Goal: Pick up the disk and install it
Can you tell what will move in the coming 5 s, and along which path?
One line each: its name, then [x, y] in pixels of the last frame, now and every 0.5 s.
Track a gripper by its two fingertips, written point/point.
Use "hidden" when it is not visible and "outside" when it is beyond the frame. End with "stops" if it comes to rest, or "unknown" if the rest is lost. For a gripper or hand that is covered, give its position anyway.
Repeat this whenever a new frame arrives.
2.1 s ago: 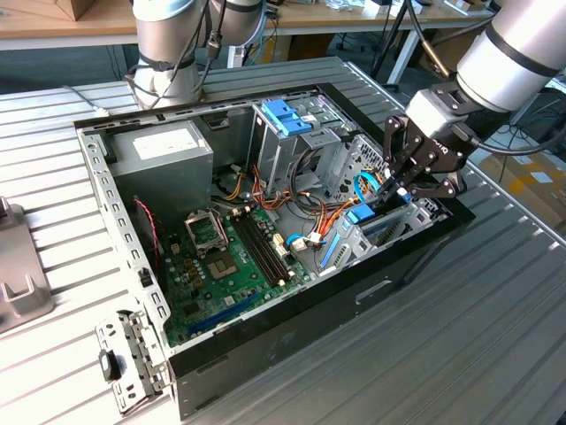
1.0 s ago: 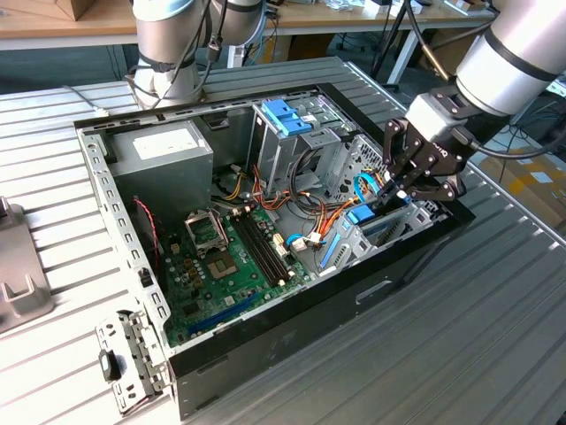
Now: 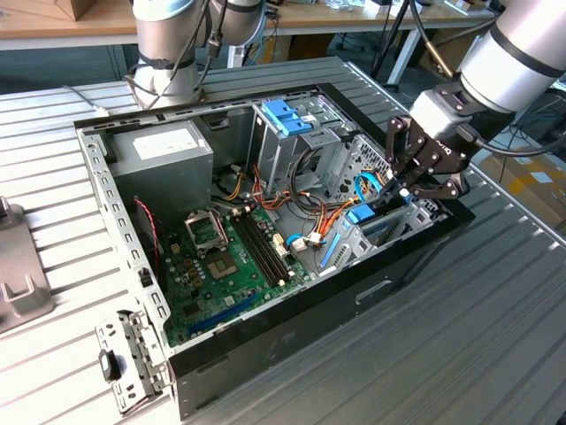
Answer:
gripper: [391, 194]/[394, 198] [391, 194]/[394, 198] [389, 193]/[391, 196] [388, 194]/[391, 198] [388, 196]/[391, 200] [387, 196]/[391, 200] [385, 193]/[394, 204] [387, 189]/[396, 200] [390, 184]/[399, 195] [390, 182]/[398, 193] [392, 189]/[392, 190]

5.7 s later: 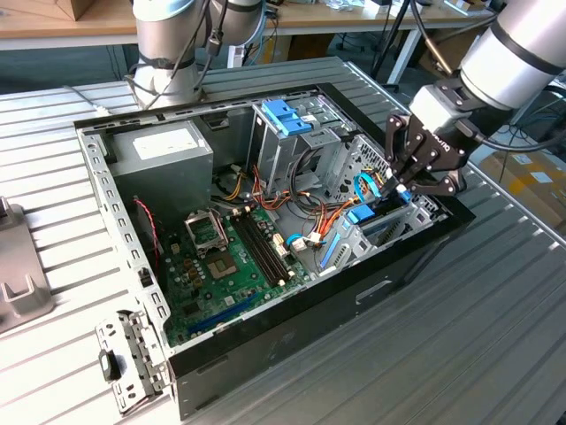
gripper: [389, 192]/[390, 193] [387, 195]/[387, 196] [387, 197]/[387, 197] [388, 196]/[388, 196] [390, 193]/[390, 193] [392, 191]/[392, 192] [395, 189]/[395, 190] [398, 187]/[398, 187] [401, 185]/[401, 185] [404, 183]/[404, 183] [408, 179]/[408, 179]

